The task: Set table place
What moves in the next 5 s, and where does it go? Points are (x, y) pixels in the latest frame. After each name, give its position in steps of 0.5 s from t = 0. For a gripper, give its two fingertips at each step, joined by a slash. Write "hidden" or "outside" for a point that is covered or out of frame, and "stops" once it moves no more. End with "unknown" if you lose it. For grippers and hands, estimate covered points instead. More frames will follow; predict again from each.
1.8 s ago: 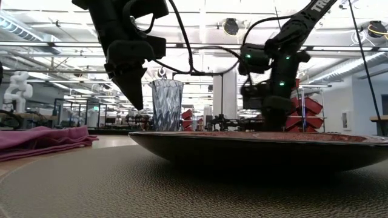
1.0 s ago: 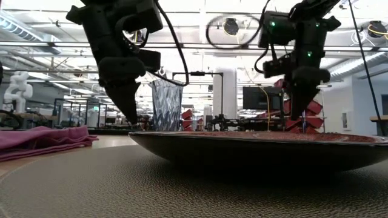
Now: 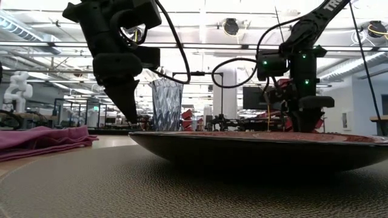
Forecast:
robot's left gripper: (136, 122)/(136, 122) (139, 121)/(139, 121) (139, 120)/(139, 120) (140, 120)/(140, 120) (142, 119)/(142, 119) (145, 118)/(145, 118) (145, 118)/(145, 118) (145, 118)/(145, 118) (145, 118)/(145, 118) stops
robot's right gripper: (306, 145)/(301, 143) (309, 149)/(303, 148) (330, 145)/(322, 143) (343, 142)/(335, 141) (368, 143)/(361, 141) (342, 143)/(330, 140) (338, 145)/(324, 143) (343, 151)/(337, 150) (368, 157)/(365, 156) outside outside

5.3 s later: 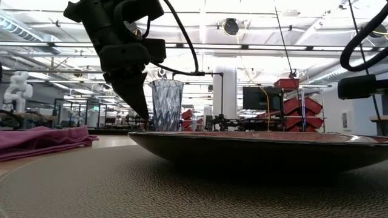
robot's left gripper: (148, 117)/(148, 117) (148, 117)/(148, 117) (153, 114)/(153, 114) (147, 112)/(147, 112) (138, 110)/(138, 110) (130, 109)/(130, 109) (130, 109)/(130, 109) (130, 108)/(130, 108) (126, 108)/(126, 108) (125, 108)/(125, 108) (122, 110)/(122, 110)
robot's right gripper: outside outside outside/(386, 114) (362, 104)/(375, 105) outside outside outside (387, 160)/outside (378, 159)/outside (377, 152)/outside (360, 122)/(371, 127)

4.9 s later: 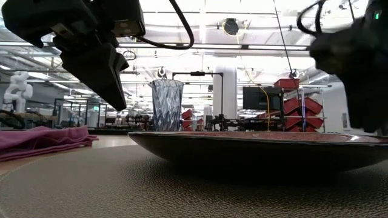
dark plate with red interior: (262, 150) (257, 150) (230, 149) (193, 146) (189, 145) stops
round grey leather placemat: (203, 182) (202, 182) (195, 179) (189, 178) stops
pink cloth napkin: (41, 141) (41, 141) (41, 141) (30, 136) (30, 137) (29, 138) stops
iridescent metal fork: hidden hidden hidden (44, 130) (34, 131) (36, 137) (48, 144) (48, 144) (48, 144) (46, 143) (44, 143)
robot's left gripper: (125, 108)/(125, 108) (72, 143)/(72, 143) (76, 149)/(76, 149) (72, 150)/(72, 150) (68, 129)/(68, 129) (30, 137)/(31, 141) (43, 123)/(49, 126) (39, 126)/(46, 133) (35, 132)/(43, 137) (37, 134)/(38, 135) (43, 138)/(43, 138)
robot's right gripper: (360, 131)/(371, 134) outside outside (360, 185)/(359, 185) (341, 144)/(340, 144) outside outside/(383, 138) outside/(376, 136) outside/(358, 131) outside/(363, 131) outside/(367, 130)

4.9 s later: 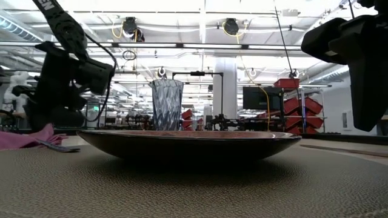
iridescent metal spoon: hidden hidden hidden (70, 137) (70, 137) (70, 137) (70, 137) (70, 137) (76, 135) (84, 126) (94, 102)
robot's left gripper: (38, 139)/(38, 139) (89, 128)/(89, 128) (106, 109)/(106, 109) (71, 111)/(76, 115) (69, 118)/(75, 120) (56, 134)/(61, 135) (66, 136)/(72, 137) (65, 143)/(66, 143) (75, 139)/(75, 139) (86, 130)/(86, 130) (101, 103)/(101, 103)
robot's right gripper: outside/(367, 130) outside/(366, 129) outside/(365, 128) outside/(372, 127) outside outside outside outside outside outside (368, 86)/(335, 91)

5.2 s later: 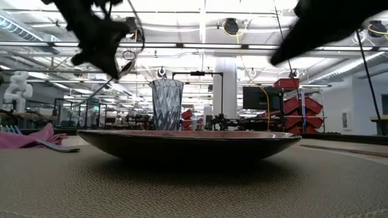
iridescent metal spoon: (104, 85) (159, 33) (176, 31) (176, 25) (177, 18) (182, 20) (189, 24) (196, 28) (220, 28) (302, 37) (332, 88)
robot's left gripper: (117, 81)/(117, 81) (164, 25)/(164, 25) (183, 12)/(183, 12) outside outside outside outside outside outside (186, 3)/outside (186, 4)/outside
robot's right gripper: (280, 59)/(274, 65) (208, 40)/(219, 41) (219, 31)/(229, 31) (253, 34)/(262, 35) (226, 33)/(231, 41) (190, 9)/(200, 24) (174, 23)/(184, 31) (179, 24)/(179, 25) (195, 24)/(195, 24) (292, 46)/(292, 46) (326, 93)/(326, 93)

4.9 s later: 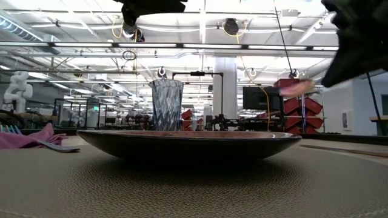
iridescent metal spoon: (327, 81) (321, 79) (323, 89) (337, 111) (352, 133) (352, 139) (354, 142) (356, 145) stops
robot's left gripper: (186, 4)/outside (181, 5)/outside outside outside outside outside outside outside outside outside outside
robot's right gripper: (323, 84)/(323, 84) (316, 104)/(316, 104) (306, 86)/(306, 86) (334, 117)/(334, 117) (357, 148)/(357, 148) (362, 152)/(367, 153) (378, 140)/outside outside outside outside outside

